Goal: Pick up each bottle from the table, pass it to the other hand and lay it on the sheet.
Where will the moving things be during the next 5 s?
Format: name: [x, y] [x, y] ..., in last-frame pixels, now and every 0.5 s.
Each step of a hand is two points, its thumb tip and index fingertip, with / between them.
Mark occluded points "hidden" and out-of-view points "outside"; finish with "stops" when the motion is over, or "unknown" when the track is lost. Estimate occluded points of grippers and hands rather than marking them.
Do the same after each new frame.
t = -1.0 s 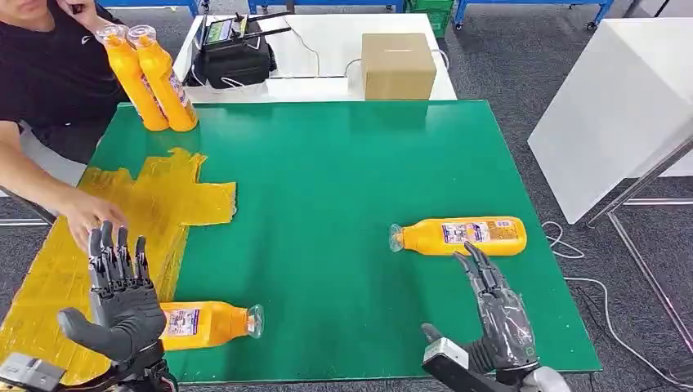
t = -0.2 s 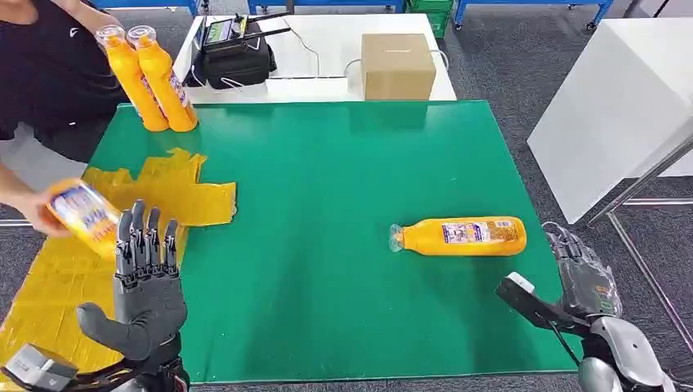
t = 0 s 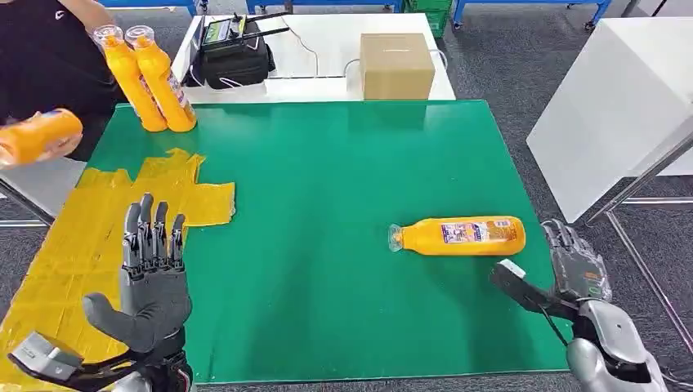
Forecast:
orange juice bottle: [460, 236] [460, 236] [460, 235] [460, 234] [459, 229] [456, 230] [408, 226] [355, 228] [323, 221] [285, 232] [246, 267]
orange juice bottle: [30, 141] [91, 80] [105, 80] [111, 80] [113, 80] [117, 85] [113, 84] stops
left robot hand: [90, 298]/[133, 206] [96, 290]/[141, 199] [96, 286]/[143, 197] [97, 285]/[145, 197] [102, 279]/[149, 193] [105, 274]/[153, 190] [139, 278]/[165, 203] [183, 292]/[175, 218] [219, 304]/[191, 220] [241, 311]/[200, 222] [235, 310]/[192, 222]
right robot hand: [513, 279]/[544, 225] [476, 251]/[500, 206] [466, 249]/[480, 213] [464, 247]/[478, 212] [462, 239]/[474, 212] [460, 238]/[472, 215] [423, 242]/[430, 213] [377, 251]/[373, 209] [351, 244]/[342, 202] [321, 253]/[308, 209] [287, 283]/[273, 238]
human hand on the left: [15, 128]/[33, 158] [107, 107]/[126, 118] [127, 109]/[141, 128] [132, 110]/[147, 127] [112, 90]/[123, 102] [122, 105]/[131, 114] stops

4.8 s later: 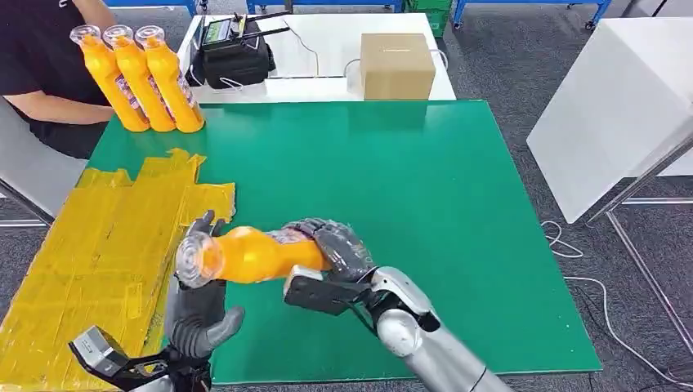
orange juice bottle: [258, 254] [227, 287] [227, 290] [227, 291] [227, 292] [228, 294] [219, 291] [198, 292] [174, 296] [150, 300] [166, 302]
left robot hand: [239, 311]/[198, 222] [228, 309]/[182, 222] [215, 299]/[170, 248] [209, 294]/[167, 258] [207, 292]/[166, 261] [205, 291]/[165, 261] [215, 288]/[161, 267] [218, 294]/[170, 275] [213, 307]/[191, 282] [207, 319]/[211, 289] [224, 326]/[224, 279]
right robot hand: [298, 271]/[285, 226] [271, 302]/[256, 256] [271, 307]/[257, 261] [271, 309]/[258, 264] [271, 310]/[259, 265] [276, 315]/[263, 259] [285, 320]/[275, 253] [295, 322]/[286, 252] [304, 322]/[294, 250] [313, 322]/[302, 249] [317, 321]/[304, 249]

